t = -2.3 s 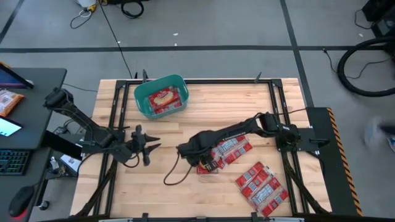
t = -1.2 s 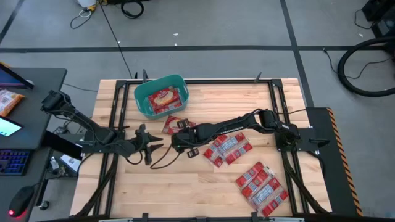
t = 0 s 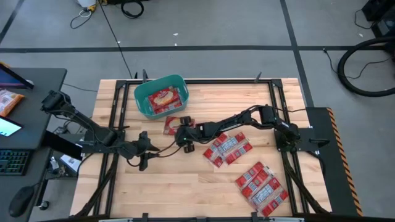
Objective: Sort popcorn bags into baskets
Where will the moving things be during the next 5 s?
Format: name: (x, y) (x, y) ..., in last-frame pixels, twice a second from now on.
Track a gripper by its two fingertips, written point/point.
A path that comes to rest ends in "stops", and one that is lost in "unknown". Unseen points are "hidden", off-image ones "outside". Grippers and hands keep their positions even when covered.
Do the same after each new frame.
red popcorn bag: (179, 126) (180, 125) (173, 116) (161, 104) (161, 100) stops
red popcorn bag: (220, 150) (220, 150) (220, 150) (220, 150) (220, 150) (220, 150) (220, 150) (220, 150) (220, 150) (214, 149) (192, 142)
robot's left gripper: (160, 151)/(160, 155) (161, 149)/(161, 153) (161, 147)/(161, 152) (162, 146)/(162, 150) (162, 146)/(162, 150) (162, 146)/(162, 150) (161, 146)/(162, 150) (161, 145)/(162, 149) stops
robot's right gripper: (180, 136)/(180, 129) (185, 131)/(185, 130) (178, 120)/(178, 120) (166, 110)/(166, 110) (166, 97)/(166, 96) (169, 101)/(168, 96) (175, 116)/(174, 112) (202, 133)/(200, 128) (217, 142)/(216, 137) (221, 145)/(220, 140) (189, 133)/(189, 128)

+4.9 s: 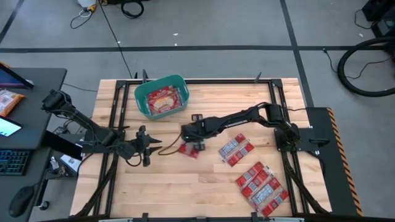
red popcorn bag: (193, 142) (188, 139) (186, 139) (187, 139) (188, 139) (188, 140) (188, 141) (186, 137) (178, 121) (162, 101) (164, 100)
robot's left gripper: (162, 142)/(163, 147) (163, 138)/(164, 143) (169, 135)/(171, 139) (175, 133)/(177, 136) (181, 136)/(183, 139) (179, 137)/(181, 141) (179, 138)/(181, 141) (174, 144)/(176, 148) (166, 150)/(167, 155) (163, 152)/(164, 157) (162, 153)/(163, 158)
robot's right gripper: (194, 136)/(193, 131) (196, 139)/(194, 134) (208, 140)/(205, 135) (201, 140)/(198, 136) (199, 141)/(196, 137) (198, 141)/(195, 138) (194, 143)/(192, 141) (192, 138)/(192, 138) (186, 122)/(186, 122) (172, 104)/(172, 104) (172, 106)/(171, 102)

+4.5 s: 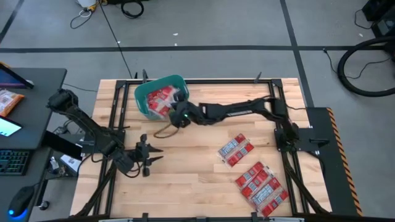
red popcorn bag: (236, 150) (236, 150) (236, 150) (236, 150) (236, 150) (233, 151) (202, 137) (196, 134) stops
robot's left gripper: (163, 152)/(164, 157) (162, 153)/(163, 158) (162, 150)/(163, 155) (162, 147)/(163, 152) (162, 147)/(163, 152) (162, 145)/(163, 150) (163, 141)/(164, 146) (165, 137)/(166, 142) (166, 143)/(167, 148) stops
robot's right gripper: (172, 104)/(172, 104) (172, 106)/(171, 102) (194, 129)/(192, 123) (220, 151)/(219, 146) (234, 153)/(233, 148) (236, 154)/(236, 150) (200, 136)/(200, 131) (200, 143)/(198, 135) (199, 143)/(197, 134) (200, 144)/(197, 136) (201, 140)/(200, 138)

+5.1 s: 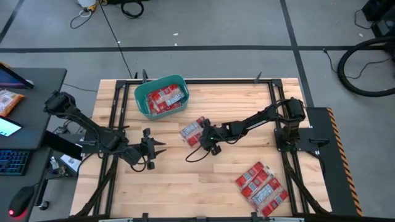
red popcorn bag: (196, 132) (186, 129) (171, 113) (174, 122) (177, 128) (177, 128) (178, 128) (181, 134) (185, 141) stops
robot's left gripper: (166, 145)/(166, 150) (161, 160)/(161, 165) (161, 160)/(160, 165) (160, 158)/(160, 163) (162, 145)/(164, 149) (165, 130)/(167, 134) (167, 126)/(170, 130) (173, 135)/(175, 138) (177, 142)/(179, 145) stops
robot's right gripper: (201, 139)/(200, 138) (186, 130)/(186, 130) (171, 114)/(171, 114) (169, 112)/(168, 111) (182, 129)/(180, 125) (194, 129)/(192, 124) (197, 130)/(194, 125) (188, 143)/(186, 137) (186, 155)/(183, 144) (186, 153)/(185, 142) (188, 153)/(186, 143)

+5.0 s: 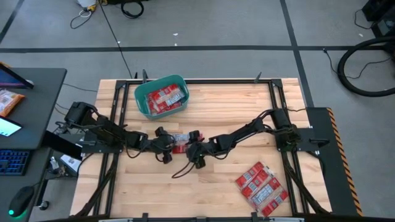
red popcorn bag: (187, 142) (183, 137) (180, 131) (172, 119) (163, 105) (166, 101) stops
robot's left gripper: (176, 142)/(177, 147) (176, 148)/(177, 152) (172, 156)/(172, 160) (169, 161)/(169, 166) (170, 158)/(170, 163) (170, 158)/(170, 162) (170, 157)/(170, 161) (172, 142)/(173, 147) (176, 131)/(177, 136) (182, 139)/(181, 144) (182, 138)/(182, 143)
robot's right gripper: (188, 153)/(186, 143) (189, 148)/(189, 146) (186, 145)/(186, 144) (176, 124)/(176, 124) (166, 107)/(166, 107) (170, 102)/(169, 98) (179, 125)/(177, 119) (219, 142)/(218, 137) (240, 167)/(241, 161) (257, 193)/(260, 188) (269, 199)/(272, 195)

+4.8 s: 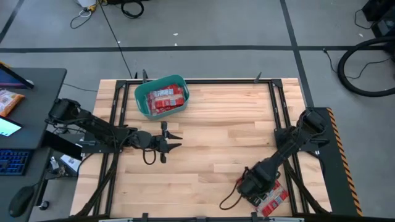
red popcorn bag: (254, 179) (242, 173) (217, 155) (188, 134) (188, 134) (189, 133) (188, 131) (186, 130) (185, 129) (185, 130) (186, 135)
red popcorn bag: (268, 197) (257, 188) (231, 169) (199, 147) (199, 147) (199, 146) (199, 145) (198, 143) (198, 138) (191, 125) (171, 107)
robot's left gripper: (182, 139)/(182, 144) (182, 138)/(182, 143) (182, 139)/(182, 144) (181, 139)/(181, 144) (186, 141)/(186, 146) (192, 140)/(192, 145) (192, 140)/(192, 145) (188, 140)/(188, 144) (178, 145)/(178, 150) (169, 150)/(169, 155) (165, 151)/(164, 156)
robot's right gripper: (266, 198)/(269, 194) (266, 196)/(269, 192) (228, 167)/(230, 163) (203, 153)/(203, 148) (209, 154)/(208, 148) (209, 155)/(206, 145) (203, 152)/(200, 146) (201, 152)/(201, 151) (202, 145)/(202, 144) (194, 129)/(194, 129) (179, 113)/(179, 113)

